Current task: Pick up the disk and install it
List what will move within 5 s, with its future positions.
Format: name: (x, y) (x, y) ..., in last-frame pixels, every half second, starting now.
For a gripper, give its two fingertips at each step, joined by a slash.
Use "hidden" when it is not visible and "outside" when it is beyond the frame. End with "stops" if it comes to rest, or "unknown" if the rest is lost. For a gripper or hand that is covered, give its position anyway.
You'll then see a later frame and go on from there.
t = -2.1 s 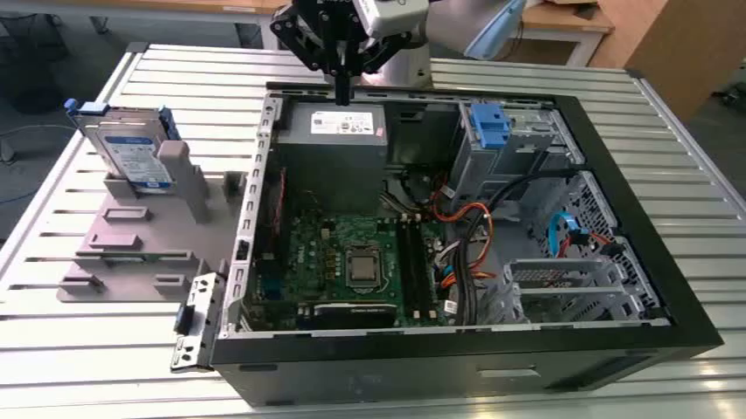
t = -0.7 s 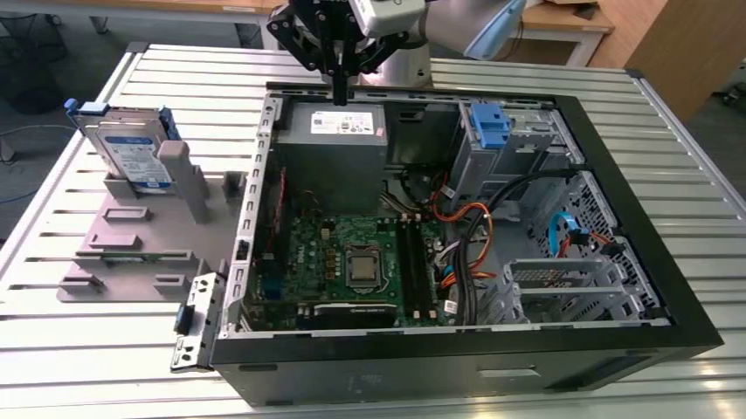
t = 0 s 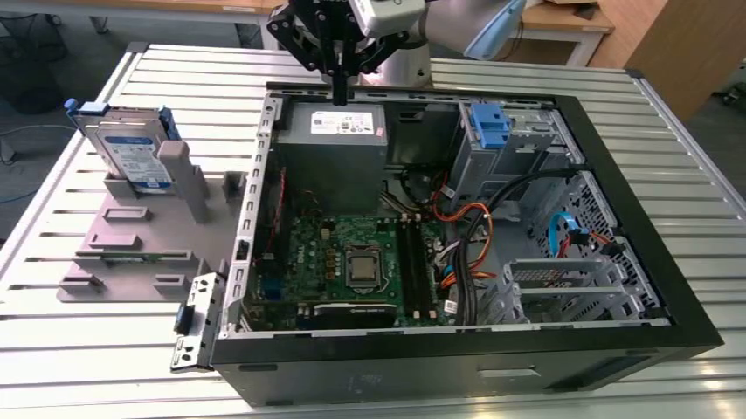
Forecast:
black two-finger gripper: (337, 104)/(344, 104) (334, 104)/(341, 104) (328, 104)/(335, 104) (325, 104)/(332, 104) (325, 104)/(332, 104) (322, 104)/(329, 104) (316, 104)/(323, 104) (305, 104)/(312, 104) (287, 104)/(294, 104) (270, 104)/(277, 104) (254, 104)/(261, 104)

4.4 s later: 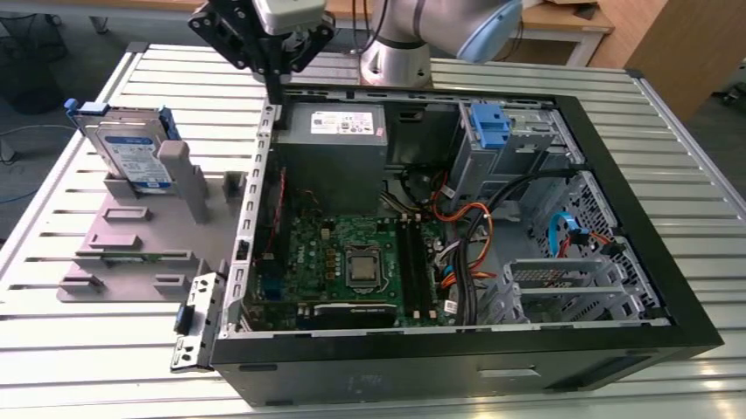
black two-finger gripper: (273, 104)/(280, 104) (257, 104)/(264, 104) (242, 104)/(249, 104) (226, 104)/(233, 104) (211, 104)/(218, 104) (204, 104)/(211, 104) (200, 104)/(207, 104) (197, 104)/(204, 104) stops

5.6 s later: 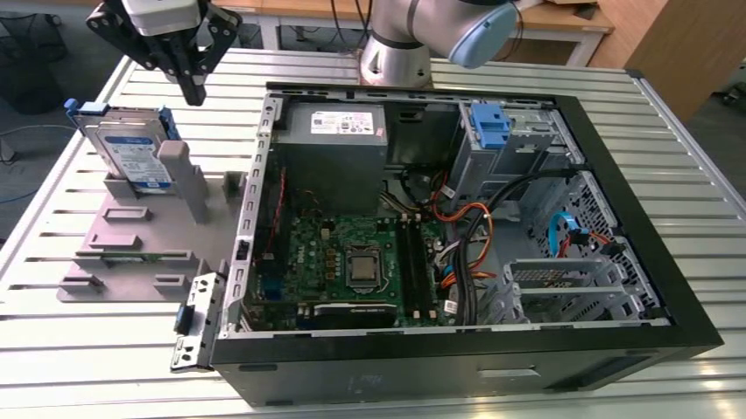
black two-finger gripper: (191, 104)/(198, 104) (191, 104)/(198, 104) (188, 104)/(195, 104) (179, 104)/(186, 104) (170, 104)/(177, 104) (161, 104)/(168, 105) (154, 104)/(161, 105) (149, 104)/(156, 105) (143, 104)/(150, 105) (138, 104)/(145, 105) (133, 104)/(140, 105)

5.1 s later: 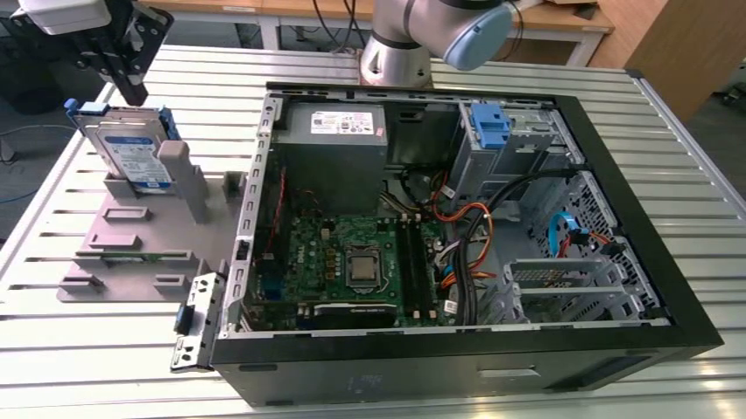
black two-finger gripper: (132, 104)/(139, 105) (134, 101)/(141, 103) (133, 100)/(140, 101) (128, 100)/(135, 101) (123, 99)/(130, 100) (118, 99)/(125, 100) (116, 99)/(123, 101) (113, 100)/(120, 101) (113, 100)/(120, 101) stops

